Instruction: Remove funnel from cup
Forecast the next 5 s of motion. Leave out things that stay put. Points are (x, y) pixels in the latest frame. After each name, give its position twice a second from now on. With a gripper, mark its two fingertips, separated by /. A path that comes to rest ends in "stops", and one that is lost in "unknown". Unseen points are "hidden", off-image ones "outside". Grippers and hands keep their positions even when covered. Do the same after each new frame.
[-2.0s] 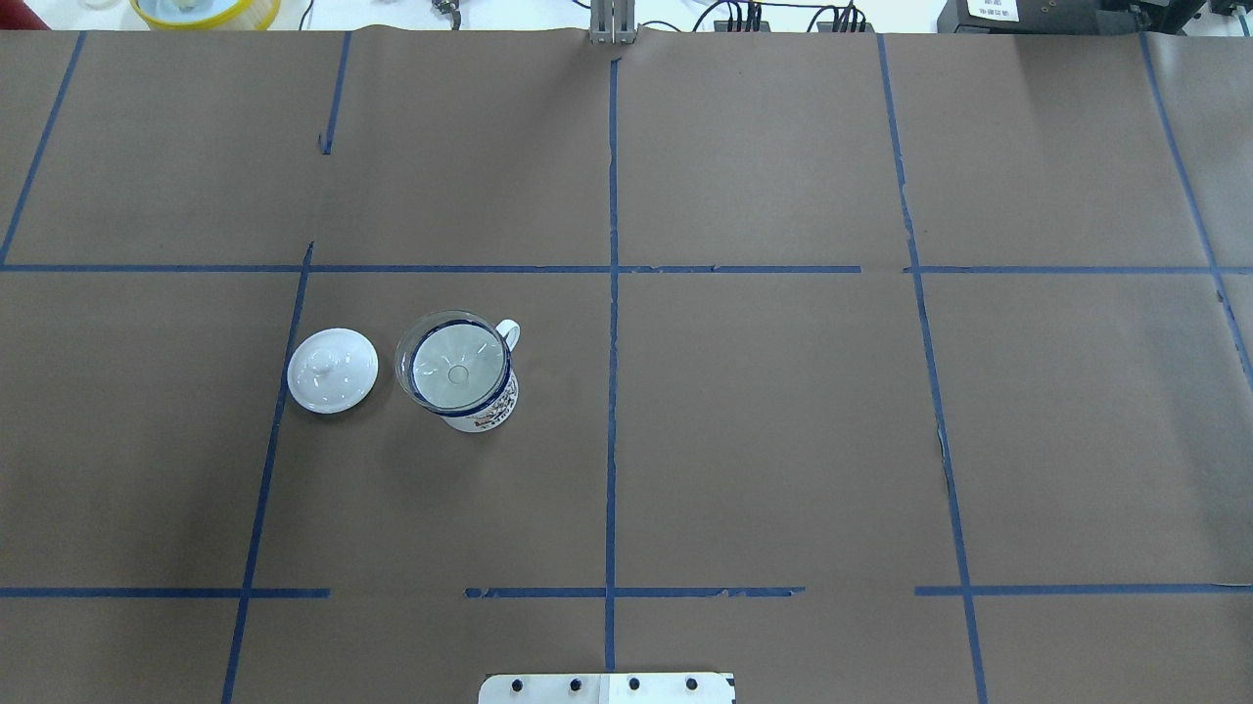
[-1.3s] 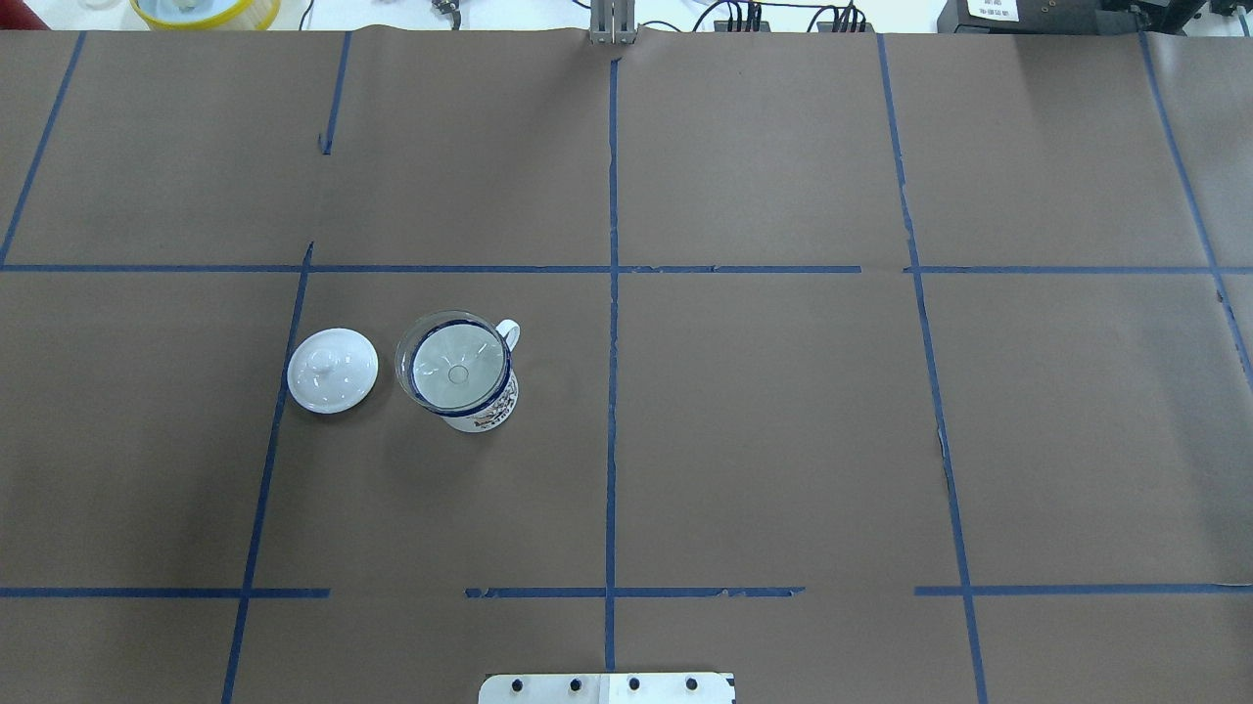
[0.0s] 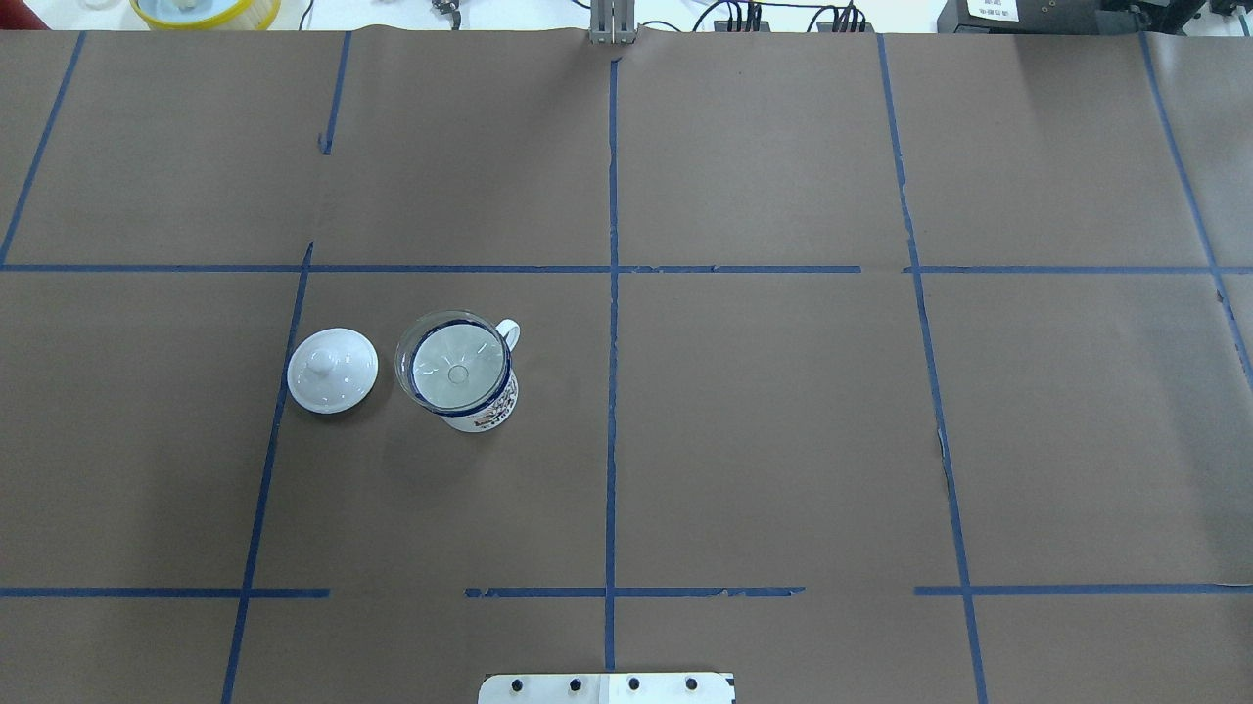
clear glass funnel: (452, 364) (452, 364) (452, 364) (452, 364) (452, 364) (452, 364) (455, 363) (458, 362) (456, 361) (448, 353) (424, 313)
robot's left gripper: outside outside/(28, 176) (158, 196)/(245, 208) (277, 267)/(363, 272) (346, 332)/(430, 330) (371, 352)/(431, 352) (392, 361)/(418, 360) (405, 361)/(408, 361) (405, 360)/(408, 360) (399, 354)/(402, 354) (363, 293)/(366, 293)

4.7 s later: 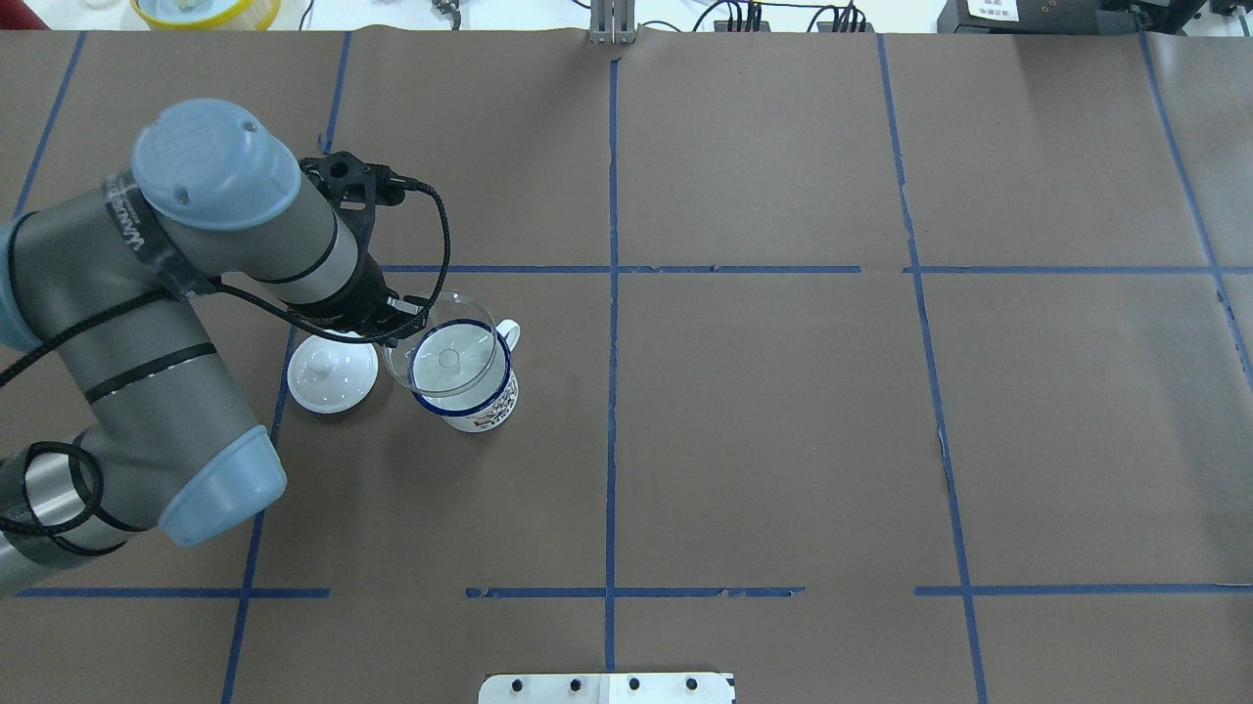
clear glass funnel: (441, 344) (409, 285) (378, 227) (390, 154) (394, 74) (392, 56) (402, 116) (413, 180) (414, 181) (414, 179) (409, 161)
robot's left gripper: (389, 336)/(392, 337) (339, 260)/(342, 260) (314, 216)/(317, 217) (348, 154)/(351, 154) (350, 55)/(353, 56) (344, 39)/(347, 39) (352, 109)/(355, 110) (374, 177)/(376, 177) (378, 185)/(381, 185) (373, 173)/(375, 174) (369, 155)/(371, 155)

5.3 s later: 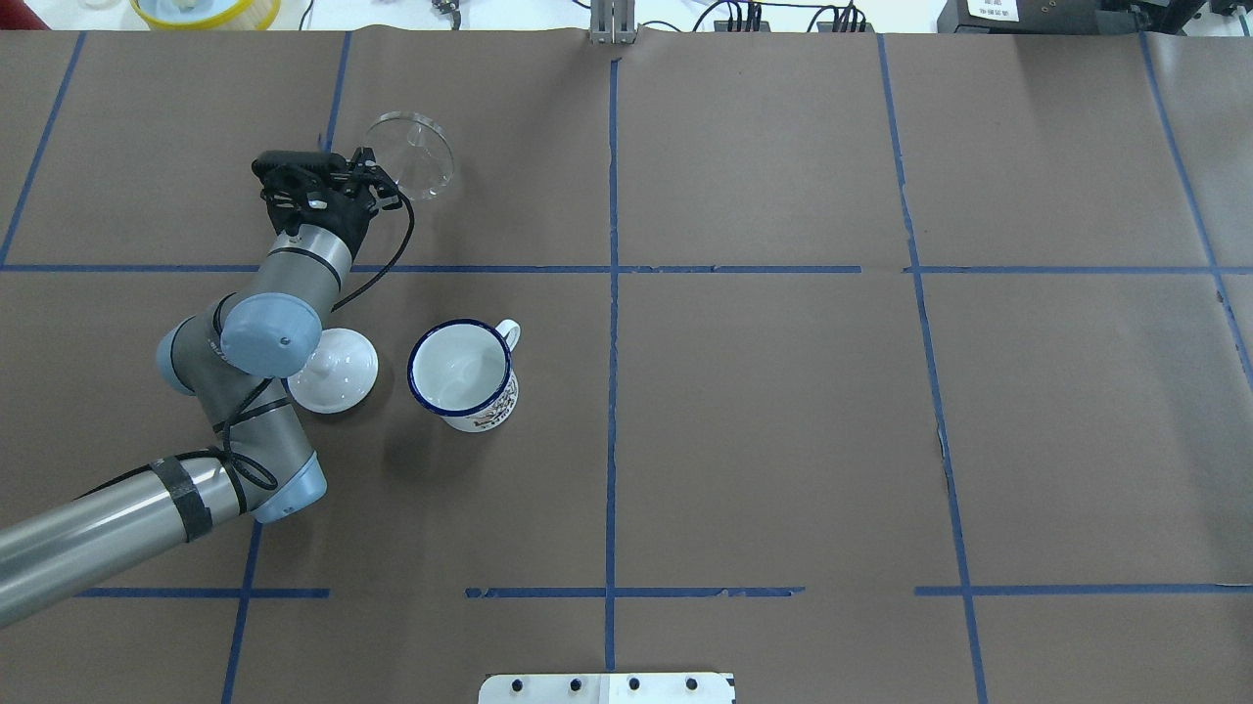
robot's left gripper: (367, 154)/(370, 155) (366, 155)/(370, 155) (347, 156)/(389, 158) (343, 142)/(412, 148) (343, 123)/(414, 139) (293, 148)/(368, 163) (256, 233)/(334, 239) (258, 282)/(336, 282) (286, 332)/(360, 328) (288, 353)/(359, 348) (303, 358)/(359, 353)

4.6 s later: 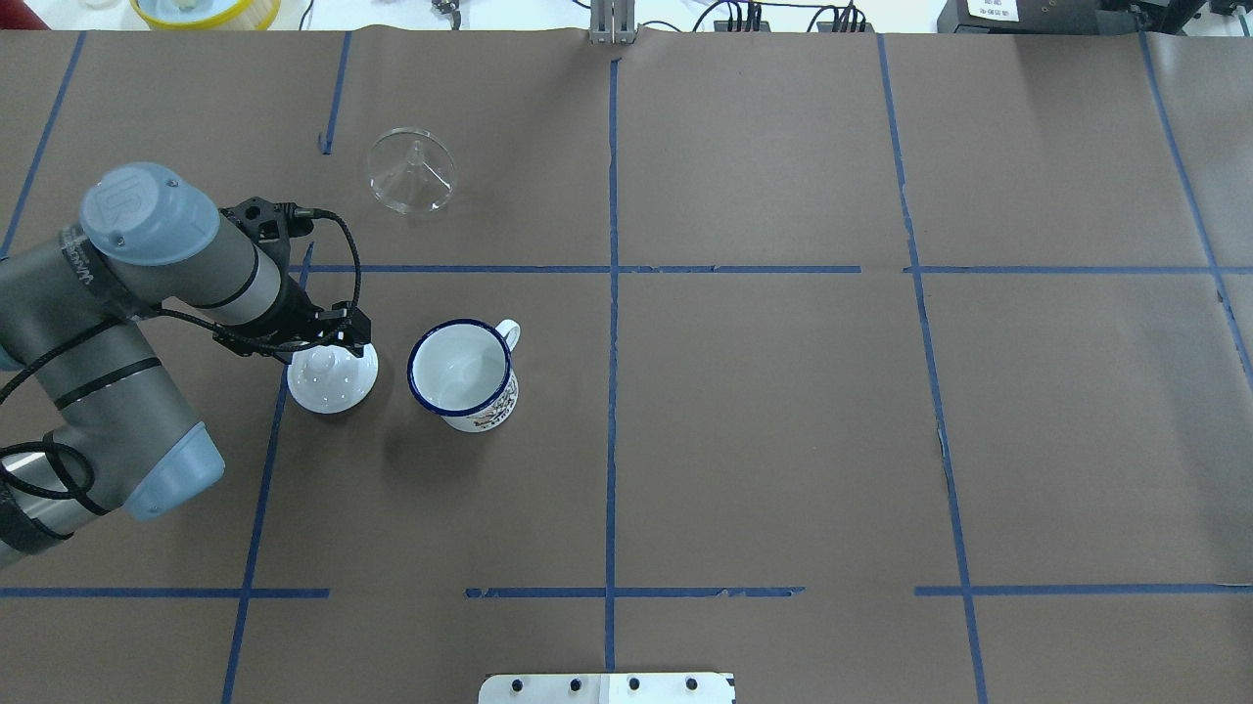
white round lid: (333, 370) (335, 370) (338, 370) (340, 368) (334, 365) (348, 362) (372, 359) (397, 356) (420, 355) (443, 354) (453, 354)
robot's left gripper: (292, 356)/(360, 350) (309, 358)/(356, 354) (315, 358)/(350, 355) (319, 357)/(347, 355) (317, 353)/(345, 351) (275, 330)/(308, 329) (246, 290)/(283, 289) (358, 331)/(394, 326) (413, 344)/(447, 340) (432, 334)/(464, 330) (429, 335)/(461, 331)

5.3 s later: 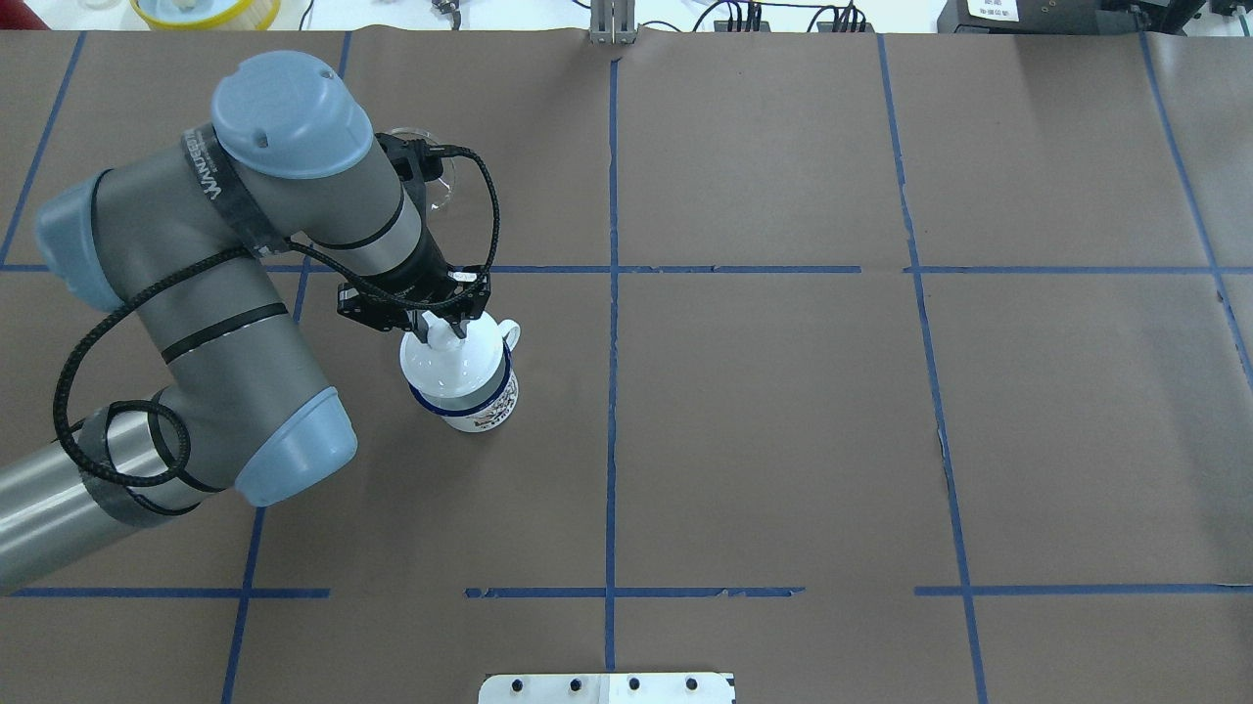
robot's left gripper: (430, 335)/(461, 331) (431, 336)/(463, 333) (434, 342)/(466, 338) (439, 347)/(470, 343) (440, 348)/(471, 345) (434, 350)/(465, 347) (434, 351)/(466, 347) (409, 348)/(488, 340) (405, 342)/(489, 335) (340, 276)/(429, 271) (190, 167)/(275, 194)

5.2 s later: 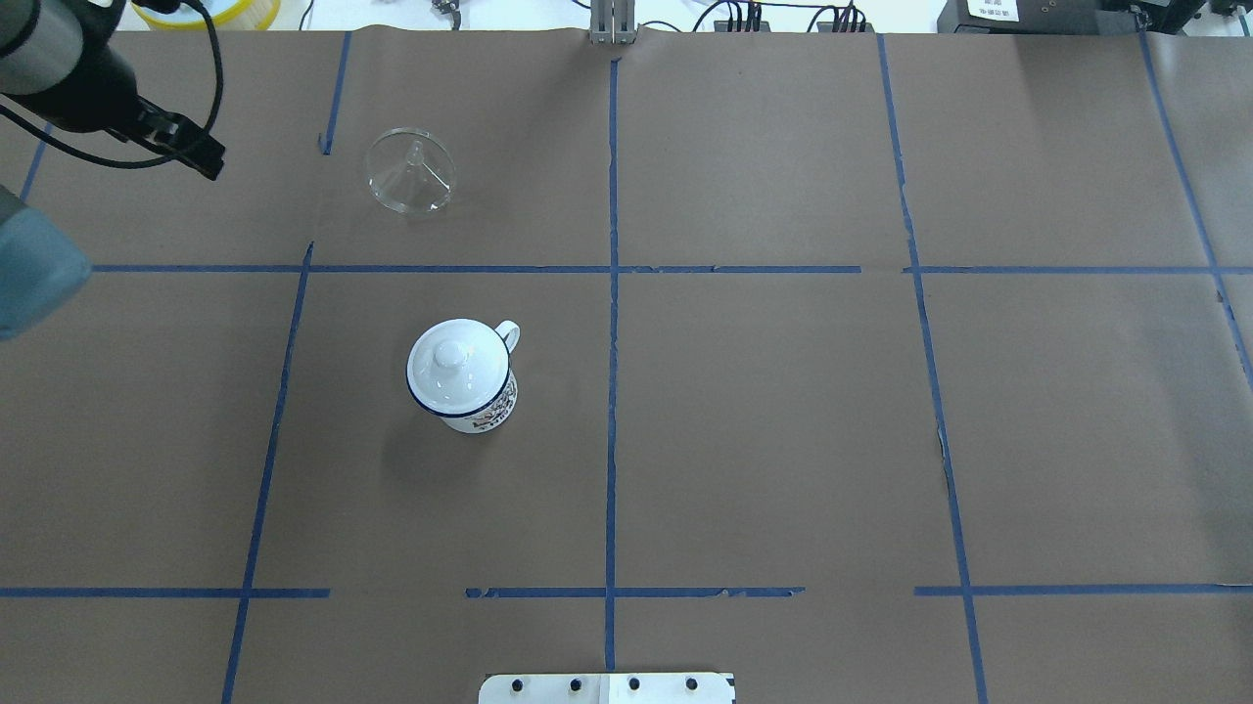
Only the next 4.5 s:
robot's left gripper: (134, 137)/(216, 172) outside/(25, 164) outside outside outside outside outside stops

